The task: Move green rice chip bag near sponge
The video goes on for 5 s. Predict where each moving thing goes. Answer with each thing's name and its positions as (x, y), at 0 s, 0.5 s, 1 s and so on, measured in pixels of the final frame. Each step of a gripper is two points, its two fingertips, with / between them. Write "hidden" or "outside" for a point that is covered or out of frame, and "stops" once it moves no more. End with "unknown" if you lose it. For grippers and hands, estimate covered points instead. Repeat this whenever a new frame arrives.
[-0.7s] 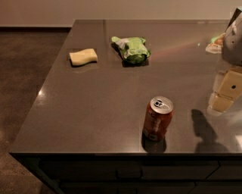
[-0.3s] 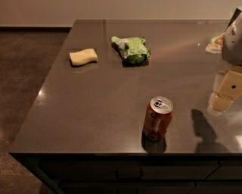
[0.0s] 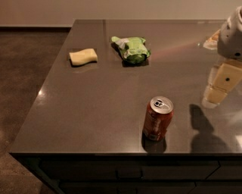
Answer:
green rice chip bag: (132, 50) (132, 50) (132, 50) (132, 50) (132, 50) (132, 50) (132, 50) (132, 49) (130, 49) (125, 47) (117, 48)
robot gripper: (208, 106)/(211, 86) (188, 86)/(191, 70) (168, 74)/(172, 60) (151, 67)/(156, 54) (140, 64)/(145, 52) (134, 63)/(139, 51) (130, 64)/(134, 52) (130, 63)/(134, 53) (128, 60)/(131, 53) (123, 57)/(125, 52) (116, 58)/(118, 53)

